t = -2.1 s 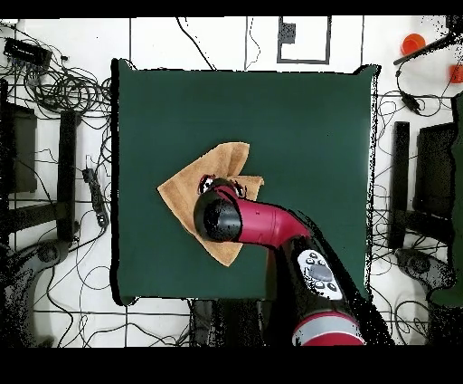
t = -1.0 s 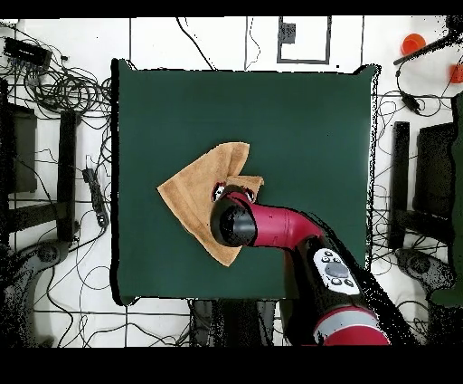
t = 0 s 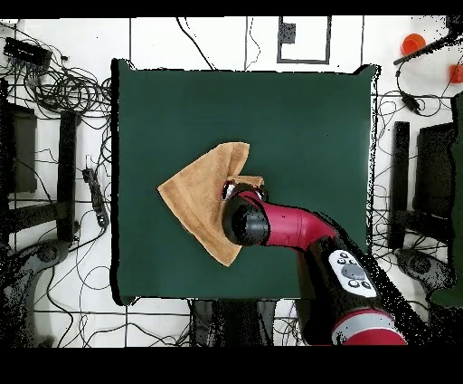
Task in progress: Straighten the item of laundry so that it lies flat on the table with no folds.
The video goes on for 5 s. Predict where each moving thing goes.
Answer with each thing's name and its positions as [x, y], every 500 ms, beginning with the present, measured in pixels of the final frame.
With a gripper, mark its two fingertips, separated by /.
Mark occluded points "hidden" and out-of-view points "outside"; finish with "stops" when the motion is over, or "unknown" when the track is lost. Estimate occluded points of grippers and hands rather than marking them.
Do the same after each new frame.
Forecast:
gripper: [235, 183]/[249, 187] [242, 182]/[255, 185] [244, 183]/[257, 187] [240, 189]/[253, 192] [240, 185]/[253, 188] [244, 182]/[257, 185] [247, 179]/[261, 183] [249, 178]/[262, 181] [251, 180]/[264, 183] [253, 179]/[266, 181] [254, 173]/[268, 176]

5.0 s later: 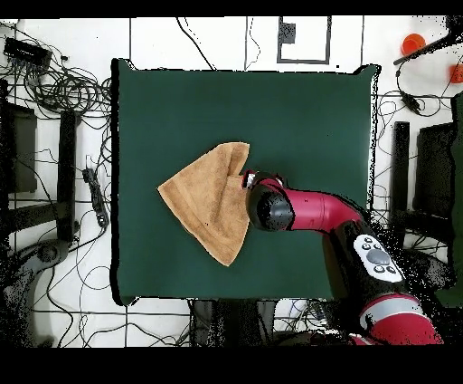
gripper: [255, 172]/[268, 175] [251, 171]/[264, 173] [246, 177]/[259, 179] [246, 178]/[259, 181] [248, 176]/[261, 178] [252, 171]/[265, 173] [249, 171]/[263, 173] [247, 176]/[260, 178] [245, 179]/[259, 181] [238, 181]/[251, 182] [238, 181]/[251, 182]

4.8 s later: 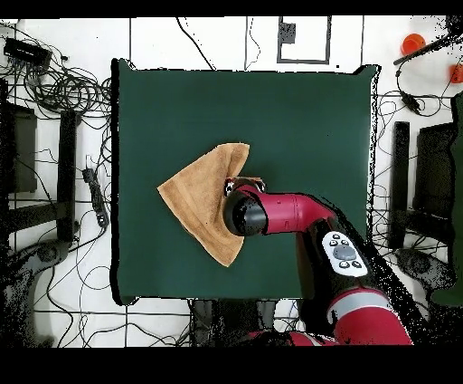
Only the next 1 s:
gripper: [237, 181]/[251, 182] [237, 181]/[251, 182] [227, 181]/[240, 182]

